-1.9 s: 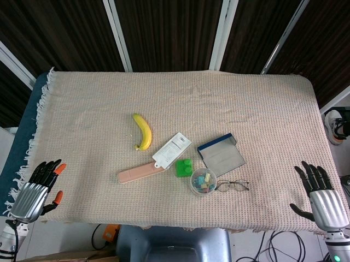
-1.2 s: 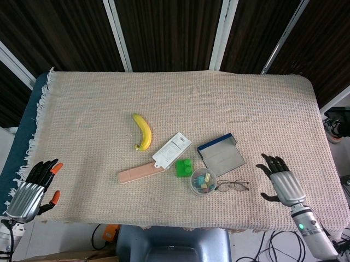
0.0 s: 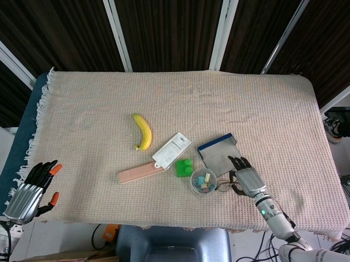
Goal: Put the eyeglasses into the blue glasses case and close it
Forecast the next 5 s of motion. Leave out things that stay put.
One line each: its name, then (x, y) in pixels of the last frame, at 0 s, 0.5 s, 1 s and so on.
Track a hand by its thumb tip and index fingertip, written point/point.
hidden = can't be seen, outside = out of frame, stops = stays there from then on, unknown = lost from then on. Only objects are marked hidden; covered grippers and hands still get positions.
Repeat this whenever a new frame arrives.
thin-framed eyeglasses: (232, 186) (234, 186) (234, 167) (230, 151) (219, 152) (217, 152) (217, 149) (216, 149) stops
right robot hand: (232, 185)/(231, 181) (234, 183)/(234, 181) (234, 165)/(233, 162) (230, 150)/(230, 147) (219, 150)/(218, 147) (216, 151)/(215, 147) (217, 149)/(216, 145) (216, 149)/(215, 145) (218, 151)/(215, 141) (224, 156)/(217, 134) (221, 152)/(214, 129)

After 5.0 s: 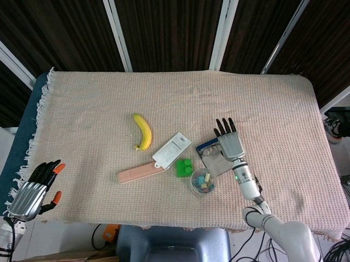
thin-framed eyeglasses: (214, 148) (214, 148) (214, 148) (214, 148) (214, 148) (213, 148) (210, 144) (209, 142) (211, 145) (221, 160) (224, 167)
blue glasses case: (220, 154) (220, 154) (220, 154) (220, 154) (220, 154) (219, 153) (215, 148) (212, 145) (214, 147) (223, 162) (226, 166)
right robot hand: (221, 152)/(214, 129) (220, 150)/(214, 128) (232, 163)/(225, 144) (237, 169)/(231, 155) (233, 170)/(227, 157) (231, 169)/(225, 156) (227, 162)/(223, 149) (223, 157)/(218, 144) (222, 156)/(219, 146) (231, 172)/(227, 163) (234, 173)/(232, 164)

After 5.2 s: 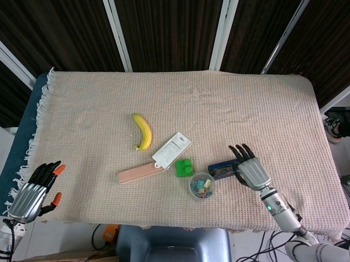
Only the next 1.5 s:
right robot hand: (236, 174)/(234, 164) (233, 168)/(231, 158) (234, 166)/(229, 153) (238, 165)/(231, 143)

